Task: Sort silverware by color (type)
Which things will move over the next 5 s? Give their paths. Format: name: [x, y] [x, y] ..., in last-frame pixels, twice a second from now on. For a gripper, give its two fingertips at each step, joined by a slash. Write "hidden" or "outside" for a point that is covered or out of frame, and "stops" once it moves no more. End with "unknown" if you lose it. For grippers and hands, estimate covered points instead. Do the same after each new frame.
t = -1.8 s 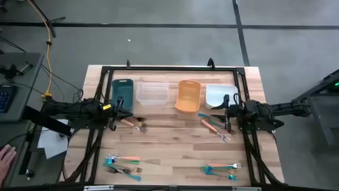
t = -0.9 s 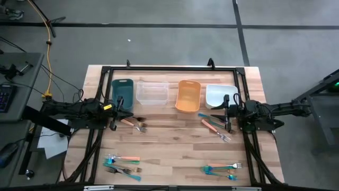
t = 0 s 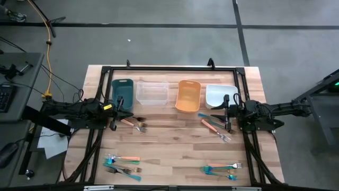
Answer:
robot's right gripper: [211, 115]/[210, 109] [211, 115]/[210, 109] [211, 115]/[210, 109] [211, 115]/[210, 109] [211, 115]/[210, 109] [211, 115]/[210, 109] [212, 113]/[212, 108] [223, 110]/[221, 104] [199, 124]/[197, 118] [214, 128]/[217, 124] [214, 131]/[218, 128]

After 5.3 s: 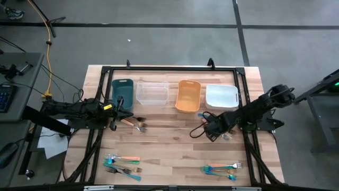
fork with peach handle: [216, 130] [202, 129] [188, 128] [177, 125] [177, 122] [177, 122] [176, 122] [174, 120] [172, 118] [161, 113] [150, 107]
robot's left gripper: [133, 115]/[133, 115] [133, 115]/[133, 115] [133, 115]/[133, 115] [133, 115]/[133, 115] [133, 115]/[133, 115] [131, 111]/[131, 111] [135, 103]/[134, 105] [148, 107]/[147, 114] [166, 113]/[165, 120] [168, 115]/[168, 121] [165, 112]/[165, 114]
robot's right gripper: [215, 131]/[218, 128] [216, 132]/[217, 132] [199, 145]/[199, 144] [176, 125]/[176, 124] [176, 123]/[176, 122] [176, 123]/[176, 122] [175, 119]/[175, 118] [174, 118]/[174, 117] [170, 120]/[170, 119] [166, 120]/[166, 119] [168, 121]/[169, 116]

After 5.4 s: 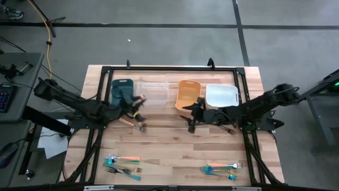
fork with peach handle: [141, 103] [127, 95] hidden hidden [123, 88] [123, 92] [124, 94] [124, 95] stops
robot's left gripper: [142, 95]/[144, 97] [127, 85]/[130, 86] [129, 80]/[131, 81] [118, 79]/[120, 81] [124, 84]/[126, 85] [122, 87]/[126, 89] [128, 81]/[134, 84] [146, 111]/[147, 118] [138, 127]/[136, 134] [134, 125]/[133, 130] [134, 124]/[133, 129]

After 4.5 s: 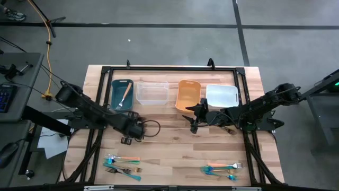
fork with peach handle: hidden hidden hidden [131, 125] [139, 121] [153, 115] [151, 111] [151, 111] [139, 88] [121, 84] [120, 94]
robot's left gripper: [134, 125]/[133, 130] [134, 124]/[133, 129] [134, 126]/[133, 128] [134, 127]/[134, 128] [151, 124]/[151, 124] [158, 114]/[158, 115] [157, 110]/[157, 110] [157, 110]/[157, 110] [143, 83]/[143, 83] [122, 83]/[122, 84] [122, 90]/[122, 91]

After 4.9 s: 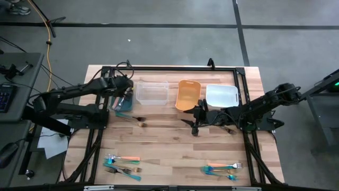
robot's left gripper: [121, 90]/[121, 90] [122, 90]/[124, 91] [137, 85]/[140, 88] [154, 107]/[154, 113] stops

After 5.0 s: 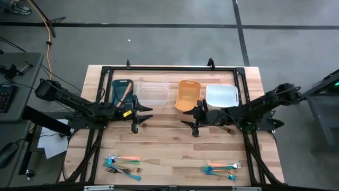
robot's right gripper: [181, 121]/[183, 114] [181, 121]/[183, 114] [181, 121]/[183, 114] [181, 121]/[183, 114] [181, 121]/[183, 114] [181, 121]/[183, 114] [182, 121]/[183, 114] [182, 121]/[183, 114] [182, 121]/[183, 114] [184, 134]/[185, 127] [213, 169]/[216, 162]

